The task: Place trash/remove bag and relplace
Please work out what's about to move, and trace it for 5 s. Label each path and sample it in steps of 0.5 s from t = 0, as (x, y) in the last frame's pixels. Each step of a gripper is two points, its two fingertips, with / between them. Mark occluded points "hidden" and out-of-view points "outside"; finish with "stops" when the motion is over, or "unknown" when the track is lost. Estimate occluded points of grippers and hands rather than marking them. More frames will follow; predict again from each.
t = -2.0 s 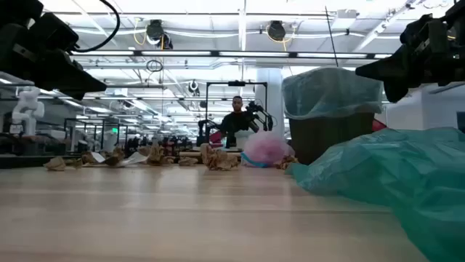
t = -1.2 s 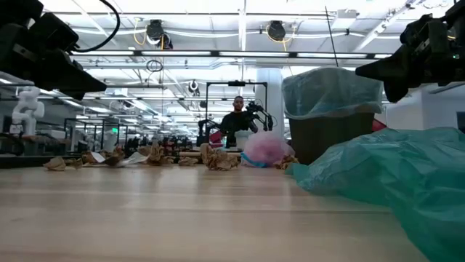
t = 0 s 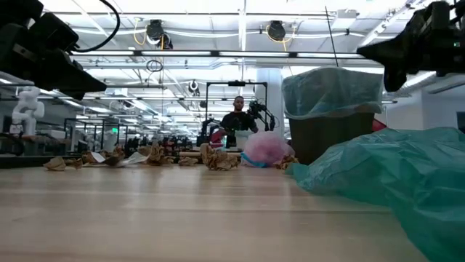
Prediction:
crumpled brown paper: hidden hidden hidden hidden hidden hidden (288, 50) (315, 44) hidden hidden hidden
left gripper: (106, 88)/(105, 86) (107, 90)/(106, 87) (107, 89)/(106, 87) (108, 88)/(107, 86) (108, 87)/(108, 85) (108, 87)/(108, 85) (111, 77)/(110, 75) (117, 48)/(115, 46) (119, 31)/(118, 27) stops
right gripper: (356, 52)/(357, 49) (363, 20)/(364, 17) (359, 38)/(360, 34) (359, 102)/(355, 97) (359, 145)/(352, 139) (357, 149)/(353, 146) (313, 73)/(315, 70) (319, 41)/(323, 39) (324, 59)/(332, 58) (305, 83)/(310, 82) (280, 107)/(279, 104)

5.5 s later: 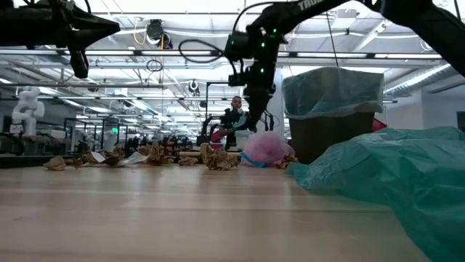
pink plastic bag with blue tie: (266, 150) (268, 149) (270, 149) (258, 84) (288, 25) (310, 49) hidden hidden hidden hidden hidden
right gripper: (253, 132)/(246, 127) (260, 138)/(255, 134) (267, 144)/(265, 140) (258, 75)/(260, 71) (287, 14)/(291, 12) (307, 50)/(311, 48) (316, 80)/(321, 80) (312, 75)/(319, 75) (308, 70)/(317, 70) (310, 80)/(318, 80) (314, 95)/(320, 95)

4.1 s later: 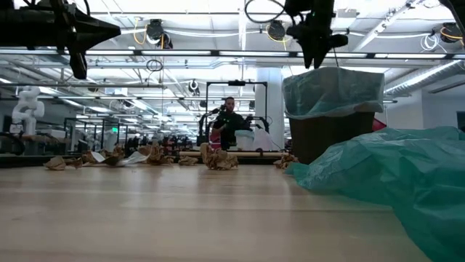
right gripper: (307, 68)/(317, 68) (311, 83)/(319, 83) (315, 98)/(321, 98) (325, 91)/(330, 90) (328, 100)/(332, 100) (329, 111)/(333, 111) (331, 111)/(335, 111) (329, 111)/(333, 111) (311, 80)/(314, 79) (292, 49)/(295, 47) (284, 61)/(285, 58)

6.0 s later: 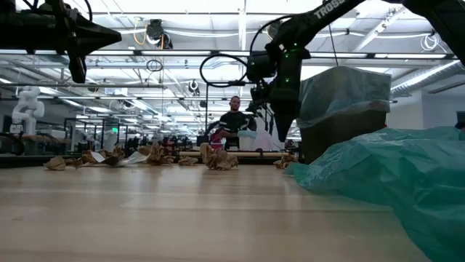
small crumpled brown paper: (286, 162) (286, 162) (283, 135) (276, 33) (306, 56) (312, 73) hidden hidden hidden hidden hidden
large crumpled brown paper: (219, 159) (219, 159) (219, 159) (219, 159) (219, 159) (219, 159) (219, 159) (219, 159) (219, 159) (217, 155) (248, 31)
right gripper: (283, 143)/(280, 137) (289, 159)/(287, 156) (284, 128)/(282, 125) (279, 30)/(281, 27) (307, 52)/(310, 50) (304, 52)/(299, 47) (278, 36)/(271, 26) (245, 92)/(238, 84) (225, 151)/(211, 146) (217, 156)/(214, 152) (247, 30)/(248, 25)

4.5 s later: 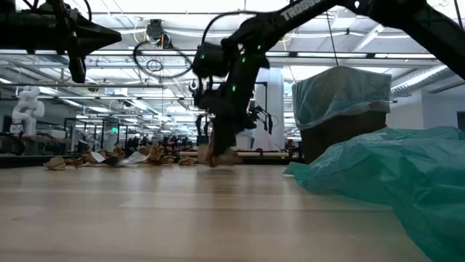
dark trash bin with liner: (342, 116) (342, 116) (342, 116) (342, 116) (342, 116) (342, 116) (342, 116) (342, 116) (342, 116) (338, 115) (308, 112)
large crumpled brown paper: (217, 155) (248, 31) (320, 52) hidden hidden hidden hidden hidden hidden hidden hidden
left gripper: (121, 39)/(120, 35) (121, 41)/(121, 37) (121, 36)/(120, 33) (117, 19)/(116, 15) (116, 14)/(115, 10) (115, 9)/(114, 5) (120, 13)/(119, 10) (129, 61)/(132, 58) (155, 86)/(159, 84) (154, 54)/(157, 51) (151, 44)/(154, 41)
right gripper: (217, 156)/(214, 152) (247, 30)/(248, 25) (318, 52)/(321, 50) (323, 86)/(328, 85) (276, 88)/(276, 82) (226, 90)/(220, 80) (204, 66)/(197, 52) outside (317, 45)/(319, 42) (315, 78)/(313, 74) (290, 82)/(287, 78)

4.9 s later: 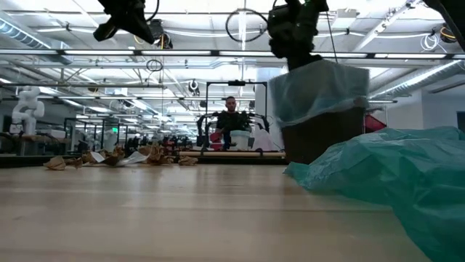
dark trash bin with liner: (320, 113) (283, 111) stops
crumpled brown paper: (159, 156) (159, 156) (159, 156) (159, 156) (168, 156) (168, 155) (169, 156) (171, 156) (185, 101) (224, 13) (258, 14)
left gripper: (151, 44)/(154, 41) (153, 57)/(157, 55) (156, 95)/(162, 94) (154, 142)/(165, 143) (164, 151)/(169, 151) (169, 123)/(172, 122) (165, 139)/(169, 137) (161, 154)/(166, 152) (179, 102)/(183, 99) (222, 13)/(222, 10) (256, 15)/(256, 10)
right gripper: (299, 87)/(296, 83) (268, 46)/(266, 42) (262, 5)/(260, 2) outside outside outside outside outside outside outside outside

